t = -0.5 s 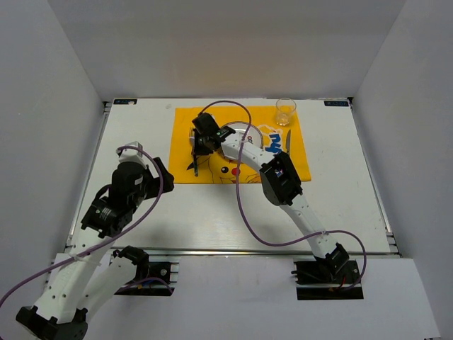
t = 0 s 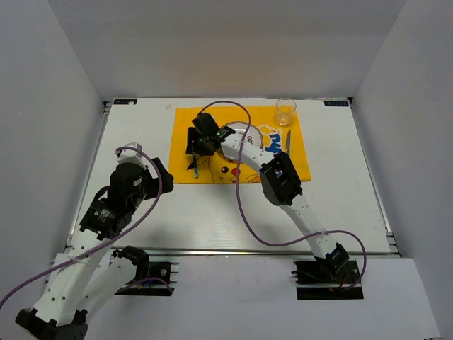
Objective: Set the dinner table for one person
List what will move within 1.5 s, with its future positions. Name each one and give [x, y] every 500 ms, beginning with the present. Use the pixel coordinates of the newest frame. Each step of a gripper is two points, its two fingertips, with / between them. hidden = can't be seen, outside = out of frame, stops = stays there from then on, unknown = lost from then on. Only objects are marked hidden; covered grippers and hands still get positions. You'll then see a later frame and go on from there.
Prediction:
robot's left gripper: [149, 182]/[172, 176] [147, 182]/[170, 175] [134, 168]/[159, 158] [98, 171]/[126, 156]
robot's right gripper: [187, 153]/[200, 154] [183, 145]/[201, 145] [269, 144]/[295, 145] [321, 172]/[350, 175]

